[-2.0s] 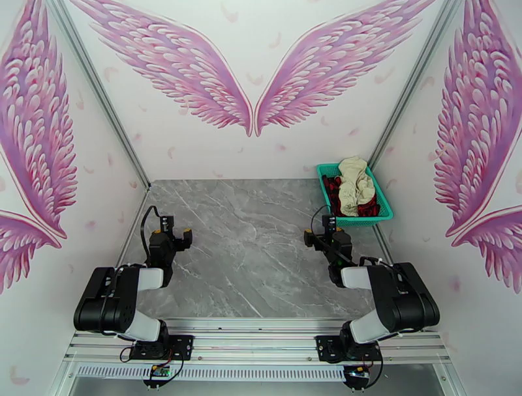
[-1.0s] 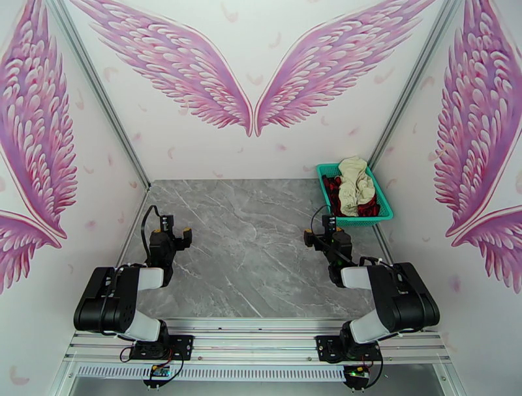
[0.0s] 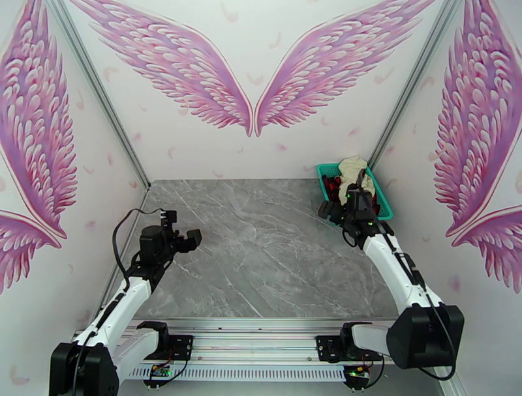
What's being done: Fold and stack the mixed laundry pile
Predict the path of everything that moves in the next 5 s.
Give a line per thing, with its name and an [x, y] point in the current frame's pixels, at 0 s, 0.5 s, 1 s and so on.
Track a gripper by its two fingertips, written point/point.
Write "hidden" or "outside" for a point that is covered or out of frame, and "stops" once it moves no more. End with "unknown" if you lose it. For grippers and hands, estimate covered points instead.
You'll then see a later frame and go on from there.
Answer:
red and black plaid shirt: [349, 198] [349, 198] [349, 198] [349, 198] [349, 198] [333, 193] [311, 165] [282, 221] [272, 256] [273, 256] [259, 247]
left gripper: [174, 227]/[198, 233] [208, 218]/[226, 228] [215, 216]/[232, 226] [215, 216]/[232, 226] [216, 218]/[233, 227] [217, 218]/[234, 228] [210, 218]/[228, 227] [198, 217]/[218, 225] [197, 227]/[218, 234] [221, 241]/[232, 247] [219, 236]/[222, 238]
right gripper: [321, 208]/[347, 205] [330, 190]/[350, 187] [324, 184]/[340, 182] [323, 182]/[334, 181] [321, 178]/[324, 178] [313, 164]/[316, 162] [327, 92]/[332, 90] [254, 141]/[259, 137] [239, 206]/[255, 198] [300, 243]/[316, 238] [283, 251]/[290, 249]

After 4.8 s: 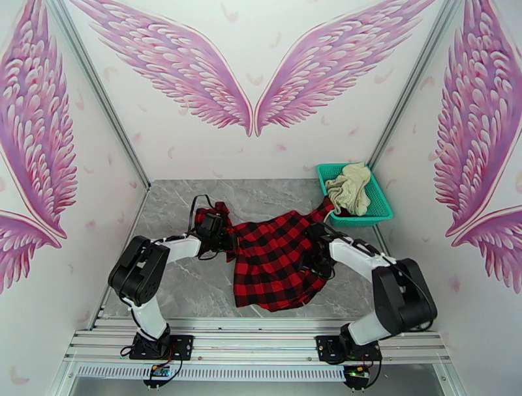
red and black plaid shirt: [273, 256] [238, 235] [225, 240] [222, 247] [220, 248] [217, 246] [214, 245] [219, 223] [206, 199] [230, 200] [213, 129]
left gripper: [235, 242]/[237, 244] [195, 227]/[199, 229] [182, 242]/[186, 243] [180, 247]/[183, 248] [175, 247]/[178, 248] [170, 246]/[173, 248] [165, 246]/[167, 248] [157, 209]/[160, 211] [113, 162]/[120, 165] [145, 115]/[150, 117] [148, 77]/[153, 80]
right gripper: [301, 264]/[309, 262] [256, 232]/[260, 230] [236, 222]/[240, 220] [230, 232]/[238, 229] [232, 245]/[239, 242] [235, 257]/[241, 255] [239, 270]/[242, 268] [271, 215]/[275, 213] [329, 168]/[333, 164] [328, 140]/[332, 136] [303, 109]/[307, 105]

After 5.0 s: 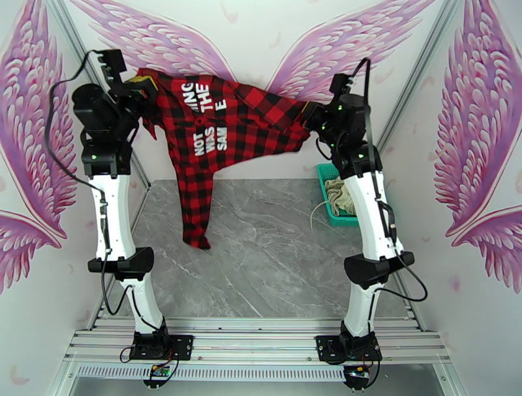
red and black plaid shirt: [213, 129] [219, 187] [235, 222] [235, 222] [235, 221] [240, 230] [239, 244] [239, 247] [241, 241] [244, 234] [245, 231]
left gripper: [148, 77]/[153, 80] [169, 171]/[174, 174] [170, 243]/[193, 251] [186, 244]/[201, 250] [188, 252]/[192, 253] [184, 248]/[187, 249] [170, 254]/[183, 258] [183, 228]/[196, 232] [197, 211]/[206, 214] [209, 198]/[214, 200] [210, 195]/[212, 196]
right gripper: [303, 109]/[307, 105] [313, 171]/[316, 167] [312, 253]/[335, 247] [291, 228]/[306, 224] [294, 238]/[298, 236] [309, 256]/[313, 253] [319, 270]/[325, 259] [294, 237]/[304, 229] [287, 221]/[294, 216] [286, 212]/[290, 210] [285, 211]/[290, 209]

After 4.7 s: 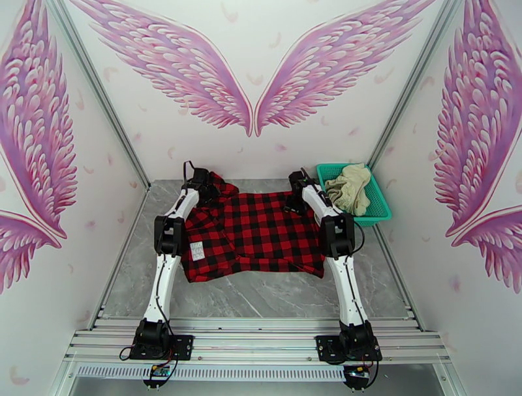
red and black plaid shirt: [245, 231] [245, 231] [245, 231] [245, 231] [248, 232] [248, 237] [247, 244] [247, 244] [247, 244] [242, 240] [241, 239]
left gripper: [214, 193]/[217, 195] [206, 196]/[209, 197] [198, 199]/[201, 200] [190, 201]/[193, 203] [221, 199]/[225, 201] [255, 221]/[266, 231] [231, 224]/[243, 233] [206, 214]/[216, 220] [202, 203]/[207, 205] [198, 193]/[201, 195] [186, 193]/[195, 197]
right gripper: [285, 209]/[289, 207] [285, 213]/[291, 210] [284, 217]/[293, 213] [284, 222]/[294, 217] [295, 226]/[304, 217] [309, 233]/[318, 222] [303, 238]/[314, 229] [289, 233]/[300, 231] [291, 237]/[295, 236] [293, 234]/[297, 233] [290, 253]/[294, 252]

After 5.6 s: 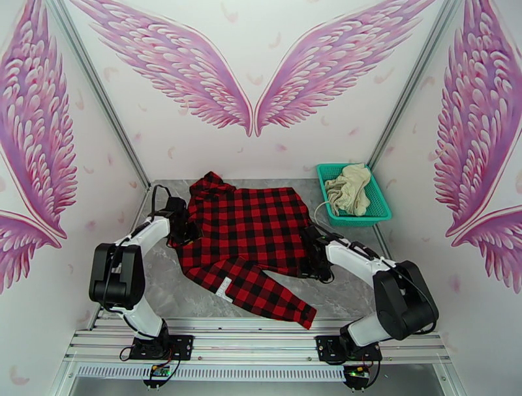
red and black plaid shirt: [242, 241] [242, 241] [239, 233] [238, 231] [238, 231] [237, 233] stops
left gripper: [189, 231]/[201, 236] [200, 231]/[203, 233] [198, 215]/[202, 217] [202, 229]/[206, 230] [208, 257]/[211, 259] [202, 272]/[205, 273] [206, 252]/[209, 254] [212, 224]/[215, 226] [208, 220]/[212, 221] [204, 217]/[208, 219] [211, 233]/[214, 234]
right gripper: [300, 272]/[304, 271] [289, 242]/[293, 240] [285, 227]/[289, 226] [287, 236]/[291, 234] [287, 252]/[291, 251] [288, 252]/[292, 250] [257, 264]/[261, 264] [219, 280]/[222, 282] [221, 295]/[224, 297] [226, 281]/[230, 283] [246, 258]/[250, 259]

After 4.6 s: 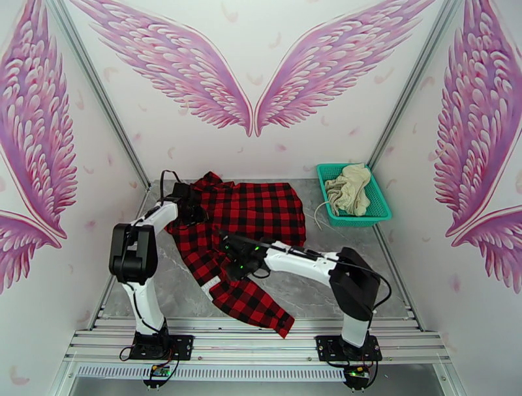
left gripper: [203, 217]/[206, 218] [213, 237]/[216, 238] [222, 257]/[226, 258] [197, 244]/[209, 248] [179, 278]/[193, 264] [180, 276]/[191, 265] [183, 269]/[189, 264] [184, 262]/[188, 259] [181, 266]/[192, 255] [180, 265]/[190, 255] [181, 260]/[188, 254]
right gripper: [228, 275]/[232, 277] [251, 254]/[255, 254] [273, 233]/[277, 232] [293, 239]/[303, 237] [295, 259]/[310, 268] [295, 259]/[308, 268] [298, 261]/[306, 266] [300, 262]/[304, 265] [303, 260]/[317, 270] stops

